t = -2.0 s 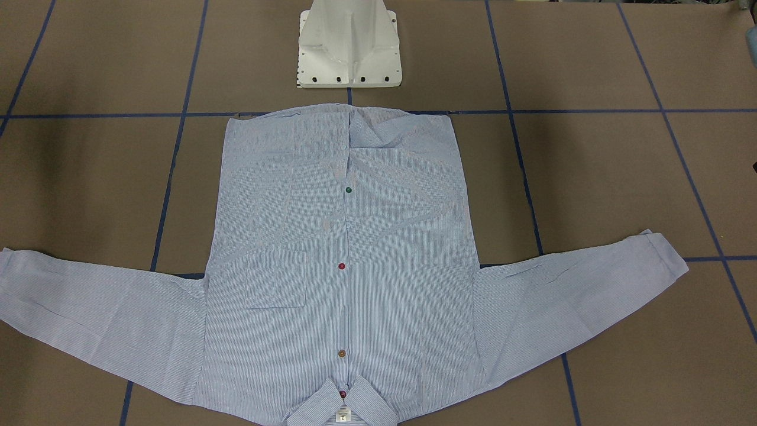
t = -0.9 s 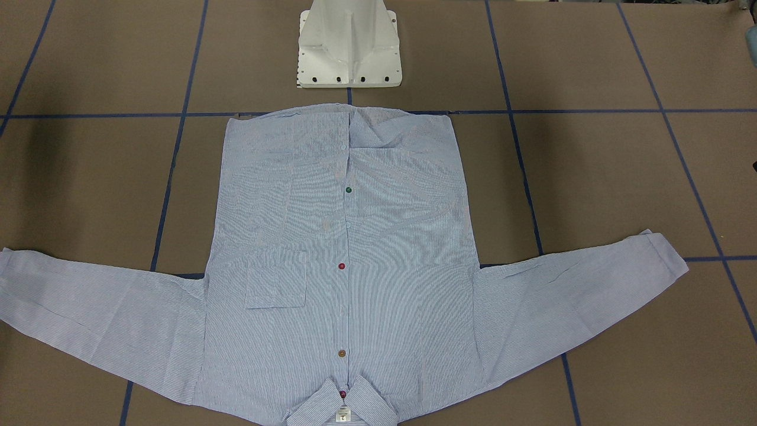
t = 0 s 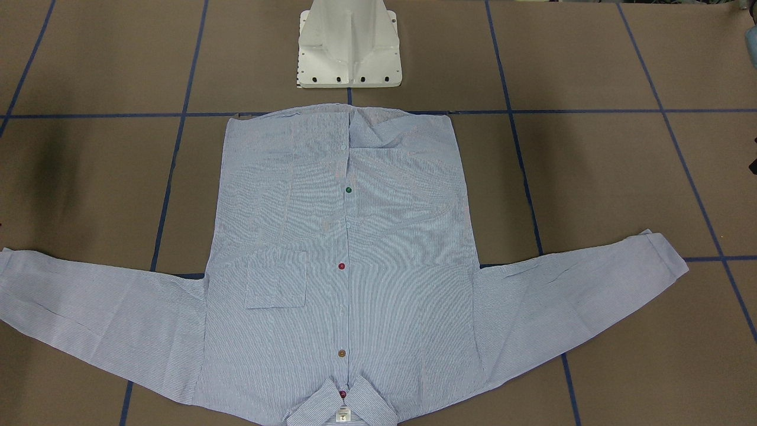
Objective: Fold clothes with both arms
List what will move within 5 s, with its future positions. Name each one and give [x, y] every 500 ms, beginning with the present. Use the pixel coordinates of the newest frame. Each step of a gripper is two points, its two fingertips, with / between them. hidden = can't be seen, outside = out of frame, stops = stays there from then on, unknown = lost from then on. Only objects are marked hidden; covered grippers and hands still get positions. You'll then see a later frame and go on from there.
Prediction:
light blue striped shirt: [341, 277] [341, 277] [341, 277] [341, 277] [341, 277] [341, 277] [341, 277] [348, 277] [367, 276] [378, 274] [382, 273]
robot's right gripper: outside [8, 257]/outside [12, 265]/outside [18, 262]/outside [14, 258]/outside [8, 258]/outside [6, 256]/[5, 256] [85, 271]/[85, 271] [254, 265]/[254, 265] [378, 262]/[378, 262] [413, 263]/[412, 263]

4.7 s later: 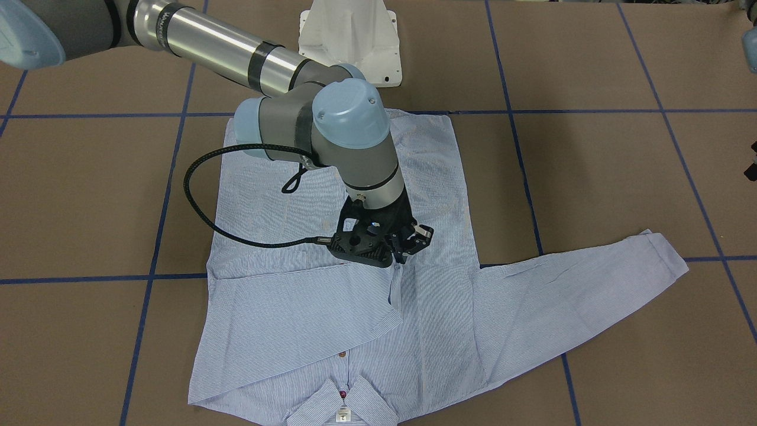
light blue striped shirt: [382, 273] [382, 273] [382, 273] [382, 273] [382, 273] [382, 273] [383, 273] [378, 273] [364, 270] [351, 268] [344, 267]
robot's left gripper: outside/[749, 179] outside/[736, 180] outside/[723, 193] [733, 235]/[695, 232] [686, 236]/[655, 235] [672, 239]/[648, 239] [664, 243]/[653, 243] [648, 251]/[648, 251] [560, 265]/[559, 265] [383, 259]/[383, 259] [283, 241]/[283, 241]
robot's right gripper: [401, 260]/[401, 260] [421, 263]/[414, 262] [437, 264]/[397, 254] [350, 279]/[310, 263] [270, 285]/[234, 266] [245, 286]/[210, 266] [243, 286]/[208, 267] [224, 289]/[190, 269] [172, 295]/[138, 275] [100, 298]/[64, 280] [87, 296]/[51, 279]

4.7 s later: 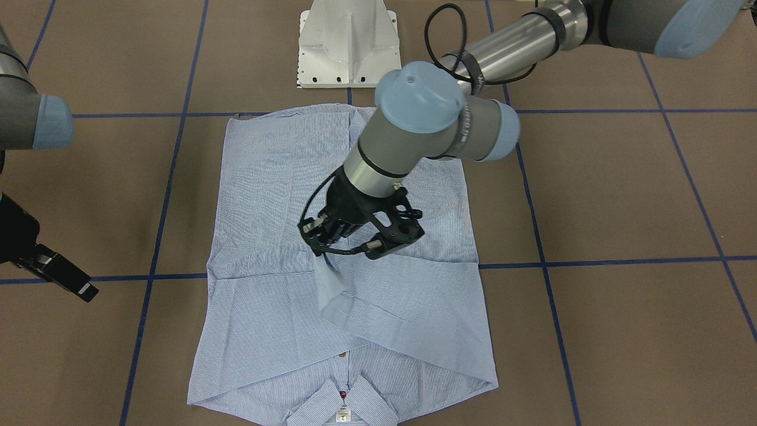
robot's left gripper: [318, 252]/[318, 252] [274, 238]/[272, 239] [295, 221]/[255, 229] [413, 191]/[374, 188] [470, 183]/[432, 177] [476, 184]/[439, 179] [480, 184]/[444, 180] [481, 184]/[445, 179] [480, 181]/[444, 177] [475, 149]/[441, 148] [473, 126]/[442, 129]
robot's right gripper: [92, 297]/[56, 279] [85, 296]/[49, 278] [125, 273]/[90, 257] [225, 184]/[193, 174] [245, 126]/[218, 116] [238, 124]/[213, 113] [239, 124]/[218, 115] [237, 124]/[222, 118] [232, 122]/[232, 122] [227, 125]/[227, 125] [226, 125]/[226, 125]

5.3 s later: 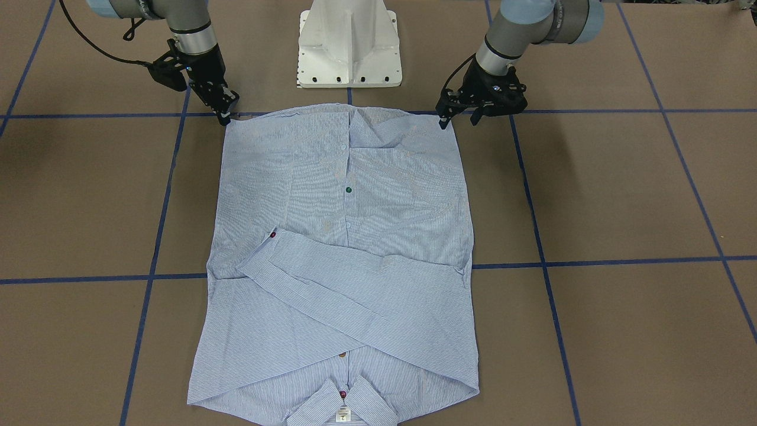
robot's left gripper: [471, 125]/[442, 128] [470, 124]/[441, 128] [469, 124]/[440, 128] [468, 123]/[440, 127] [468, 123]/[440, 127] [465, 120]/[438, 125] [459, 120]/[433, 127] [451, 126]/[431, 132] [450, 127]/[440, 130] [450, 124]/[441, 126] [446, 122]/[445, 122]

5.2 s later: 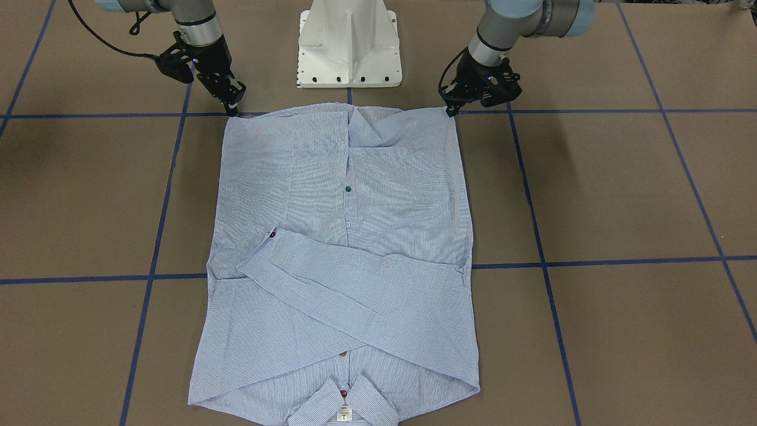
light blue striped shirt: [341, 266] [344, 261] [347, 256] [350, 252] [350, 253] [350, 253] [350, 253] [350, 253] [350, 251] [349, 249] [349, 257]
robot's left gripper: [449, 115]/[449, 116] [452, 84]/[452, 84] [457, 84]/[457, 84] [455, 87]/[455, 87] [455, 90]/[454, 90] [454, 90]/[454, 90] [455, 90]/[454, 90] [455, 89]/[455, 89] [457, 89]/[456, 89] [456, 86]/[456, 86] [465, 101]/[464, 101]
robot's right gripper: [234, 117]/[234, 117] [218, 97]/[218, 97] [217, 92]/[217, 92] [231, 112]/[229, 111] [243, 116]/[226, 108] [243, 117]/[228, 109] [246, 118]/[232, 112] [243, 119]/[232, 114] [238, 116]/[238, 116] [231, 104]/[231, 104] [211, 100]/[211, 100]

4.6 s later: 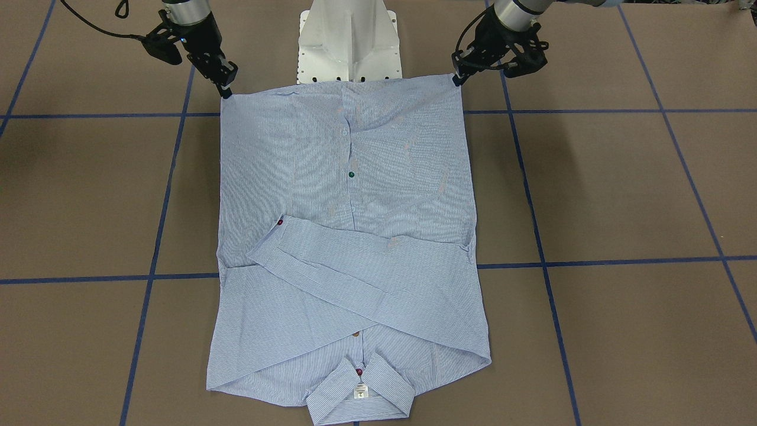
light blue striped shirt: [349, 248] [349, 259] [349, 270] [350, 288] [352, 308] [352, 313] stops
robot's left gripper: [456, 85]/[456, 85] [467, 108]/[466, 108] [480, 173]/[479, 173] [512, 240]/[511, 240] [517, 300]/[517, 301] [518, 342]/[517, 342] [512, 351]/[512, 352] [517, 355]/[511, 360] [531, 355]/[516, 367] [538, 342]/[523, 353] [538, 339]/[523, 349]
robot's right gripper: [228, 100]/[228, 99] [208, 104]/[207, 104] [207, 160]/[207, 160] [195, 219]/[195, 219] [209, 284]/[208, 284] [208, 334]/[208, 334] [195, 341]/[195, 341] [195, 348]/[192, 345] [203, 350]/[187, 338] [222, 261]/[200, 248] [224, 236]/[201, 223]

